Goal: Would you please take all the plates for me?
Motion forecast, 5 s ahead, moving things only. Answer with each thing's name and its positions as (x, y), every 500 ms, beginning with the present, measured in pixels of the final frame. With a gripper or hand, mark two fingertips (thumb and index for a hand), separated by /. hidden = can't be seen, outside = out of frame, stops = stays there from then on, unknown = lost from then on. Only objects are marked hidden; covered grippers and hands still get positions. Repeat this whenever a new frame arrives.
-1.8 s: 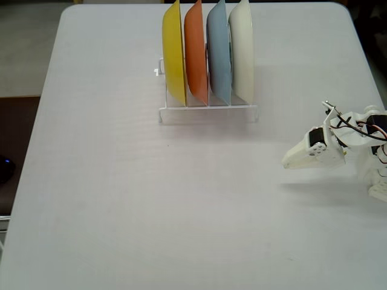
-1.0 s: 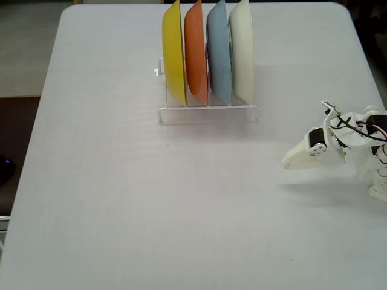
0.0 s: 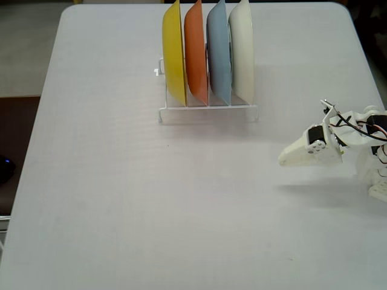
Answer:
cream white plate: (242, 52) (242, 52) (242, 52) (242, 52) (244, 51) (253, 48) (262, 45) (280, 44) (311, 61) (272, 103) (216, 89)
gripper: (277, 154)/(277, 154) (282, 127)/(282, 127) (280, 73)/(279, 71) (264, 51)/(249, 41) (258, 31)/(243, 24) (244, 29)/(234, 24) (249, 19)/(248, 19) outside (342, 11)/(343, 10) (304, 43)/(305, 42) (254, 41)/(255, 40)

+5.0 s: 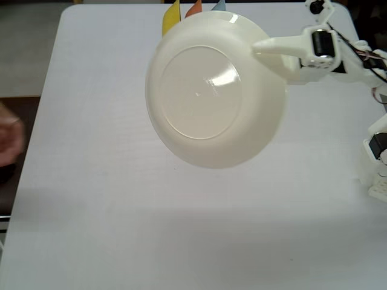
cream white plate: (216, 89) (206, 90) (198, 92) (80, 171) hidden hidden hidden hidden hidden hidden hidden
blue plate: (220, 53) (220, 53) (220, 53) (220, 53) (220, 53) (220, 53) (220, 53) (222, 52) (229, 53) (258, 56) (262, 71)
human hand: (18, 123)/(17, 151) (104, 85)/(111, 93) (136, 67)/(146, 70) (61, 89)/(68, 108) outside outside outside outside outside outside outside
gripper: (254, 41)/(255, 40) (244, 45)/(245, 45) (241, 46)/(245, 43) (242, 48)/(260, 32) (232, 43)/(231, 39) (234, 33)/(224, 18) (227, 34)/(214, 21) (223, 31)/(222, 30) (232, 16)/(232, 16) outside (305, 21)/(305, 21)

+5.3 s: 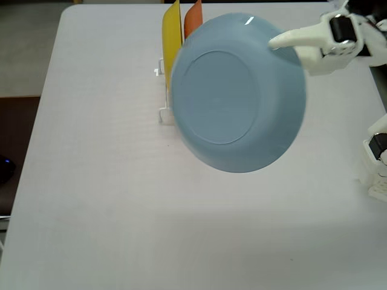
blue plate: (238, 92) (211, 92) (207, 94) hidden hidden hidden hidden hidden hidden hidden hidden
orange plate: (197, 53) (197, 53) (197, 53) (197, 53) (197, 53) (197, 53) (197, 53) (201, 52) (226, 40) (263, 38) (266, 65)
human hand: outside (51, 63)/(77, 82) (126, 48)/(151, 57) outside outside outside outside outside outside outside outside
gripper: (274, 40)/(274, 40) (263, 38)/(264, 38) (261, 41)/(262, 40) (255, 38)/(282, 17) (224, 29)/(225, 21) (214, 21)/(208, 11) (204, 27)/(196, 15) (197, 29)/(196, 27) (226, 5)/(226, 5) outside (307, 23)/(307, 23)

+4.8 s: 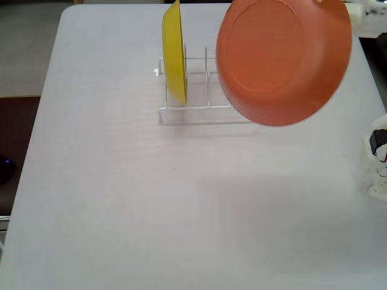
orange plate: (284, 52) (240, 83) (218, 94) (216, 90) hidden hidden hidden hidden hidden hidden hidden
yellow plate: (174, 53) (174, 53) (174, 53) (174, 53) (174, 53) (174, 53) (174, 53) (174, 53) (174, 53) (177, 51) (192, 13)
human hand: outside outside (45, 62)/(85, 81) (114, 56)/(132, 68) outside outside outside outside outside outside outside
gripper: (315, 2)/(316, 2) (290, 30)/(290, 30) (276, 26)/(276, 26) (276, 24)/(277, 23) (260, 14)/outside (214, 9)/(214, 7) (198, 25)/(192, 7) (194, 32)/(184, 17) (180, 28)/(174, 18) (183, 13)/(183, 12) outside

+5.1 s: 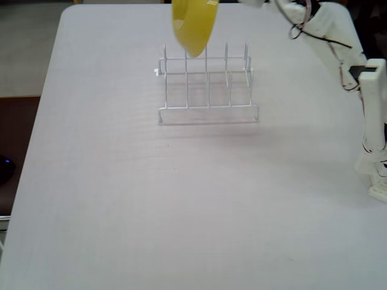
yellow plate: (195, 4) (213, 2) (207, 59) (200, 85) (194, 86) hidden hidden hidden hidden hidden hidden
human hand: outside outside outside (84, 36)/(126, 68) (99, 53)/(124, 70) outside outside outside outside outside outside
gripper: outside outside (268, 7)/(269, 6) (268, 8)/(268, 7) (259, 6)/(260, 5) (227, 26)/outside (240, 67)/(242, 61) (263, 104)/(263, 104) (271, 132)/(271, 132) (274, 142)/(274, 142) (274, 150)/(274, 149)

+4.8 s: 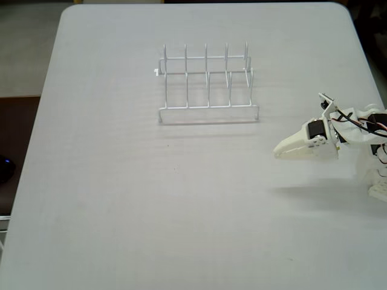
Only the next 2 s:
gripper: (275, 148)/(275, 148) (278, 156)/(278, 156) (282, 162)/(282, 162) stops

